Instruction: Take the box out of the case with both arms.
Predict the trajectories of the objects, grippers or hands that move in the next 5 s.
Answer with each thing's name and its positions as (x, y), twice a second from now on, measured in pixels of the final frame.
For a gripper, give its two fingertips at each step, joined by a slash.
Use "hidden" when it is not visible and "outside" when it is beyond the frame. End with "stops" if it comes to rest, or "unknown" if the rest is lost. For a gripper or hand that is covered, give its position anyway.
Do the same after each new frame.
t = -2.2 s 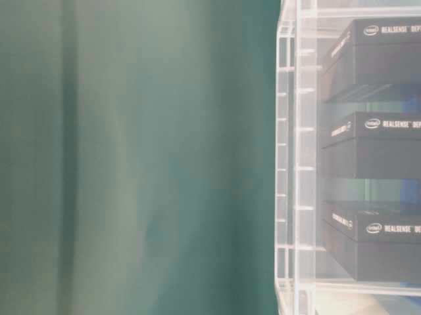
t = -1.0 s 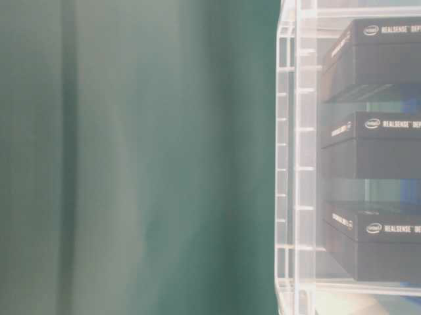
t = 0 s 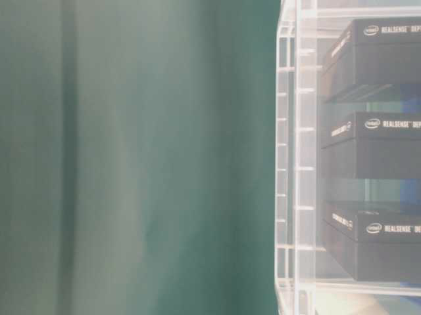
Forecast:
left gripper: outside outside outside outside outside outside outside outside (172, 280)/(180, 313) (180, 237)/(188, 300) (187, 218)/(195, 281)
right gripper: outside outside outside outside outside outside outside outside (217, 49)/(225, 14) (218, 102)/(226, 43) (217, 110)/(225, 52)

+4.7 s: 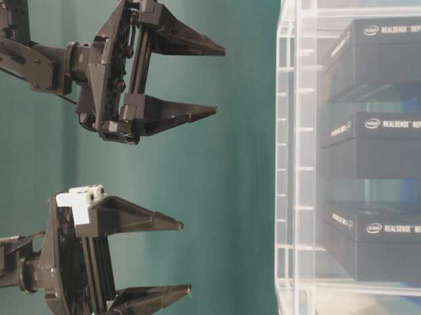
left gripper: (183, 226)/(191, 288) (189, 213)/(198, 275) (193, 205)/(202, 267) (194, 204)/(203, 266) (195, 204)/(204, 266) (195, 204)/(204, 266) (196, 204)/(205, 266) (217, 206)/(225, 268) (262, 209)/(269, 271) (302, 205)/(309, 267) (340, 200)/(347, 260)
right gripper: (217, 110)/(226, 52) (217, 110)/(225, 52) (216, 110)/(224, 52) (216, 110)/(224, 52) (217, 108)/(225, 49) (218, 106)/(225, 48) (218, 106)/(225, 47) (240, 101)/(245, 42) (283, 100)/(286, 40) (313, 104)/(316, 44) (339, 109)/(343, 49)

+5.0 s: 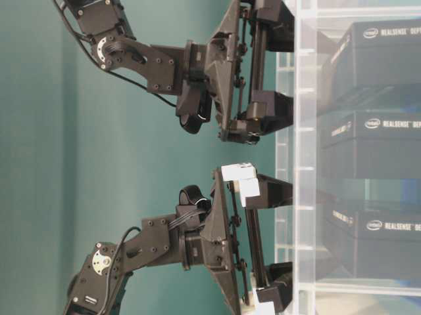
black RealSense camera box: (388, 67) (388, 71) (388, 68) (388, 66) (385, 64) (349, 59) (283, 62) (223, 68) (191, 68) (175, 68) (171, 65)
black RealSense camera box: (389, 238) (389, 235) (389, 236) (389, 238) (384, 243) (340, 246) (272, 244) (207, 242) (166, 241) (154, 244) (152, 245)
left gripper: (341, 199)/(347, 260) (342, 197)/(350, 256) (342, 200)/(349, 255) (342, 203)/(347, 255) (335, 208)/(339, 262) (290, 210)/(294, 265) (222, 208)/(227, 266) (162, 207)/(164, 266) (127, 207)/(126, 267) (118, 210)/(116, 269) (116, 211)/(114, 270)
right gripper: (339, 109)/(343, 49) (341, 113)/(347, 53) (342, 108)/(348, 52) (342, 104)/(348, 50) (339, 102)/(344, 47) (305, 98)/(309, 43) (249, 101)/(253, 47) (196, 104)/(199, 52) (160, 101)/(163, 50) (145, 101)/(147, 49) (142, 98)/(144, 47)

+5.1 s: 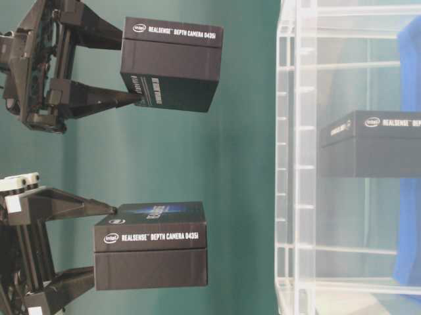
black RealSense camera box: (170, 64) (170, 64) (170, 64) (169, 64) (169, 64) (168, 63) (149, 45) (126, 23) (109, 2) stops
black RealSense camera box: (152, 245) (152, 245) (152, 245) (151, 245) (149, 246) (148, 247) (128, 266) (103, 289) (80, 313) stops
left gripper: (116, 211)/(114, 270) (116, 211)/(114, 270) (116, 211)/(114, 270) (115, 211)/(112, 270) (113, 210)/(110, 271) (112, 210)/(108, 272) (76, 231)/(71, 286) (32, 256)/(26, 304) (0, 292)/(0, 314) outside outside
right gripper: (142, 98)/(144, 46) (141, 98)/(143, 46) (141, 98)/(143, 46) (141, 98)/(143, 46) (140, 98)/(142, 46) (139, 98)/(140, 45) (113, 75)/(112, 30) (81, 47)/(76, 11) (54, 9)/(46, 0) (46, 3)/(37, 0) (43, 0)/(34, 0)

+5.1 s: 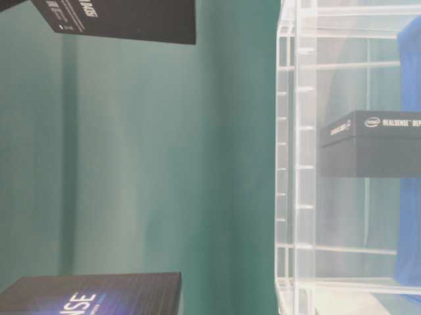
black RealSense camera box: (109, 0) (109, 0) (112, 0) (182, 0) (266, 1) (349, 1) (418, 3) (418, 5) hidden hidden hidden
black RealSense camera box: (80, 314) (82, 314) (92, 314) (194, 314) hidden hidden hidden hidden hidden hidden hidden
left gripper: outside outside outside (110, 314)/(103, 314) (217, 314)/(213, 314) (323, 314)/(322, 314) (411, 314)/(411, 314) (412, 314)/(412, 314) (419, 314)/(419, 314) (375, 314)/(375, 314) (241, 314)/(239, 314)
right gripper: (43, 0)/(34, 0) (43, 0)/(34, 0) (45, 0)/(36, 0) (113, 0)/(110, 0) (219, 0)/(218, 0) (324, 0)/(326, 0) (411, 0)/(415, 0) (414, 0)/(417, 0) (420, 3)/(420, 0) (408, 1)/(411, 0) (280, 0)/(283, 0)

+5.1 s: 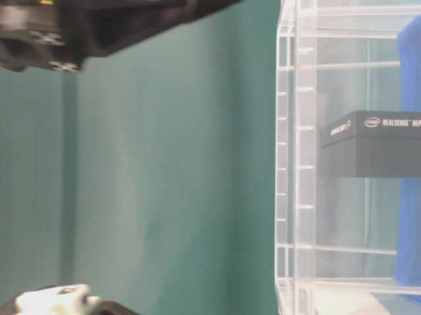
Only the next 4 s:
left gripper: (207, 314)/(204, 314) (182, 314)/(179, 314) (168, 314)/(164, 314) outside outside outside outside outside outside
right gripper: (245, 0)/(248, 0) (219, 2)/(222, 0) (203, 4)/(207, 0) outside outside outside outside outside outside

